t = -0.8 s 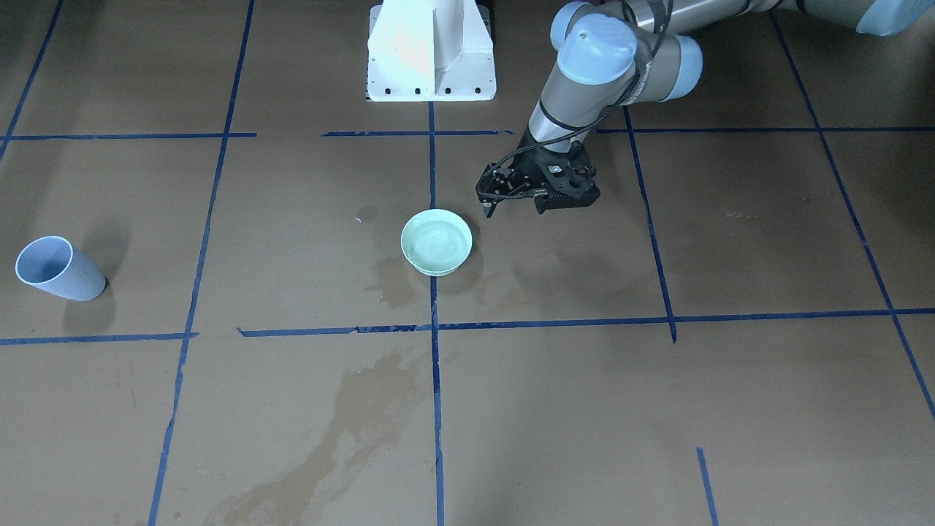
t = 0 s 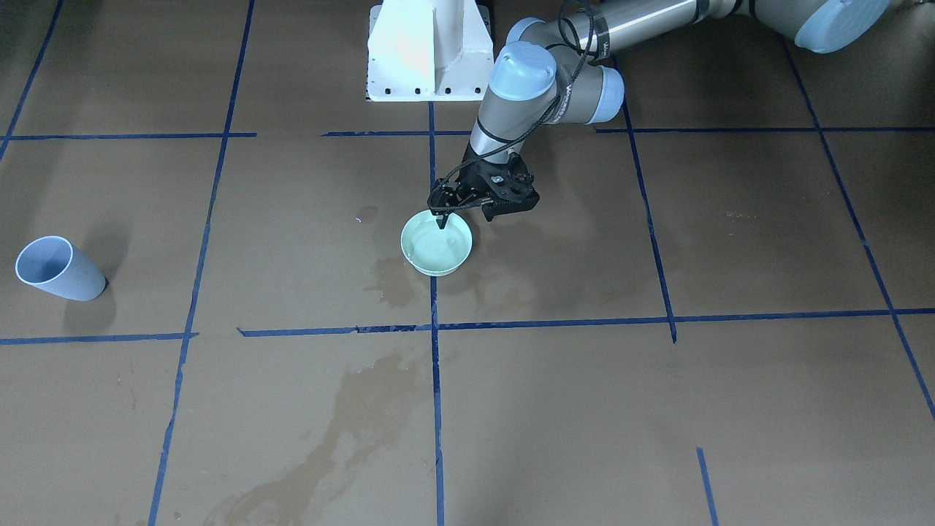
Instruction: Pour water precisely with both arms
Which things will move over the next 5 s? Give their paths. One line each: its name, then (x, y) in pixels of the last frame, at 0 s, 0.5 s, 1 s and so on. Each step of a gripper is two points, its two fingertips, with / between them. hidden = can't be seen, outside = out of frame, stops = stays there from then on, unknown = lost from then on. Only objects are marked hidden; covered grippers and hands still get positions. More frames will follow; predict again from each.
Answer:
pale green bowl: (437, 243) (436, 240) (435, 238) (491, 238) (547, 237) (641, 228) (755, 214) (774, 224) (785, 232) (780, 237) (776, 242)
robot's left gripper: (482, 221)/(439, 228) (471, 231)/(444, 236) (460, 238)/(459, 238) (484, 245)/(482, 245) (558, 243)/(557, 243) (671, 235)/(669, 235) (777, 222)/(775, 222) (803, 235)/(801, 235) (804, 239)/(802, 239) (802, 244)/(799, 244) (815, 248)/(782, 243)

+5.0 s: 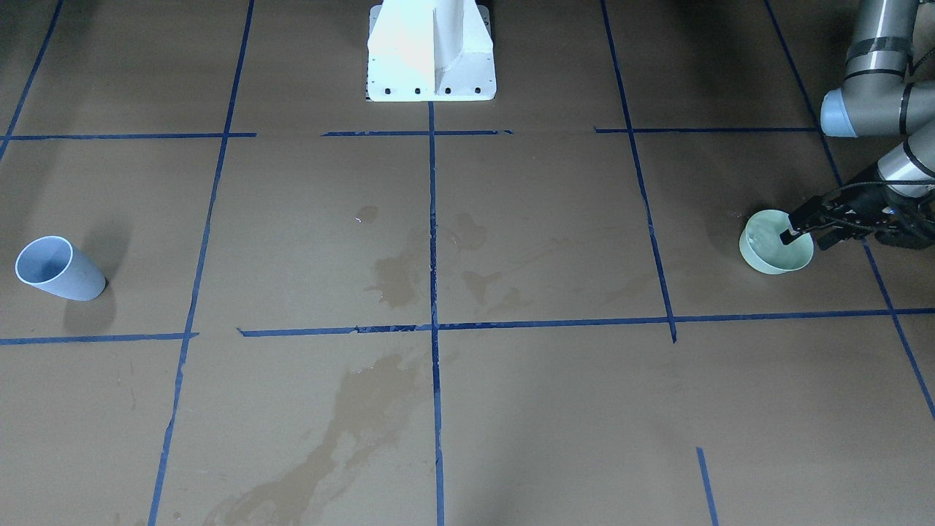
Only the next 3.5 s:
robot's left gripper: (815, 247)/(782, 242) (844, 245)/(803, 237) outside/(884, 220) outside outside outside stops

